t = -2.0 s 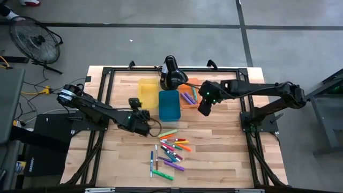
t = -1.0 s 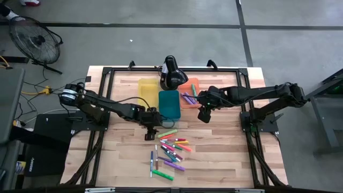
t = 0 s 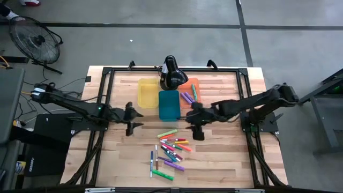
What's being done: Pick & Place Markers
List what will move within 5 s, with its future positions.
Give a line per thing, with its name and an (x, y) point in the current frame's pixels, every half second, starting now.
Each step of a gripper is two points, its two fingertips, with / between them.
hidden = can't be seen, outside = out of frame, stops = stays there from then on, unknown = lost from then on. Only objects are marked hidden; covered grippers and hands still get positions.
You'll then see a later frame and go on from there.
robot's right gripper: (185, 128)/(185, 121) (177, 135)/(176, 129) (176, 136)/(175, 130) (176, 134)/(175, 128) (175, 134)/(174, 129) (175, 134)/(174, 131) (174, 134)/(174, 134) (177, 137)/(176, 133) (177, 135)/(176, 133) stops

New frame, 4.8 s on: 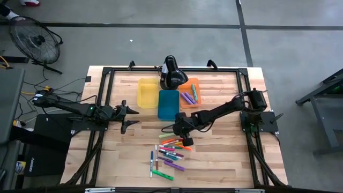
yellow-green highlighter: (168, 135) (171, 129) (189, 106) (191, 96) (194, 86) hidden hidden hidden hidden hidden hidden
robot's right gripper: (176, 135)/(176, 133) (180, 130)/(180, 128) (194, 111)/(195, 109) (202, 97)/(204, 95) (200, 94)/(201, 93) (195, 93)/(197, 92) (193, 94)/(195, 93) (192, 95)/(195, 94) (192, 95)/(195, 93) (200, 94)/(203, 93) (200, 98)/(202, 96)

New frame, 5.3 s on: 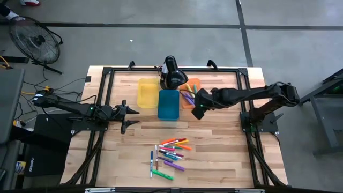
robot's right gripper: (199, 104)/(201, 102) (193, 115)/(195, 113) (186, 131)/(187, 128) (186, 149)/(187, 145) (183, 159)/(184, 155) (182, 168)/(183, 164) (180, 162)/(180, 156) (180, 168)/(182, 162) stops

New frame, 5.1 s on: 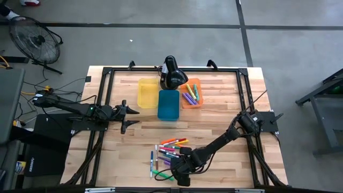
robot's right gripper: (180, 169)/(181, 163) (181, 166)/(181, 163) (181, 167)/(182, 165) (183, 158)/(184, 156) (200, 121)/(202, 120) (205, 98)/(207, 97) (196, 98)/(198, 97) (196, 98)/(198, 97) (195, 98)/(198, 96) (195, 96)/(198, 94) (193, 101)/(196, 99)

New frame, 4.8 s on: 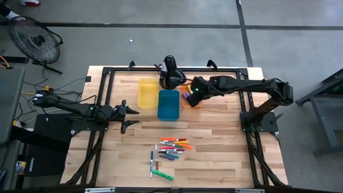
robot's right gripper: (195, 96)/(197, 95) (187, 113)/(189, 111) (174, 136)/(176, 132) (173, 148)/(174, 144) (169, 157)/(170, 154) (167, 168)/(167, 164) (166, 176)/(167, 168) (165, 179)/(166, 171) (163, 177)/(164, 170) (167, 175)/(168, 167) (171, 175)/(172, 168)

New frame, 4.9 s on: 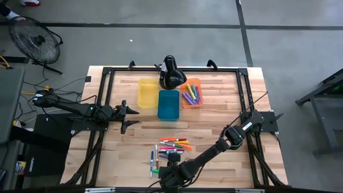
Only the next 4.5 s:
green highlighter: (163, 173) (163, 172) (165, 170) (169, 159) (190, 140) (205, 129) (205, 113) (200, 95) (196, 86) (197, 84)
robot's right gripper: (171, 175)/(172, 168) (171, 172)/(171, 169) (169, 175)/(170, 173) (173, 161)/(174, 158) (195, 144)/(197, 142) (209, 133)/(210, 132) (208, 118)/(209, 117) (200, 102)/(201, 102) (195, 90)/(196, 90) (196, 91)/(197, 91)

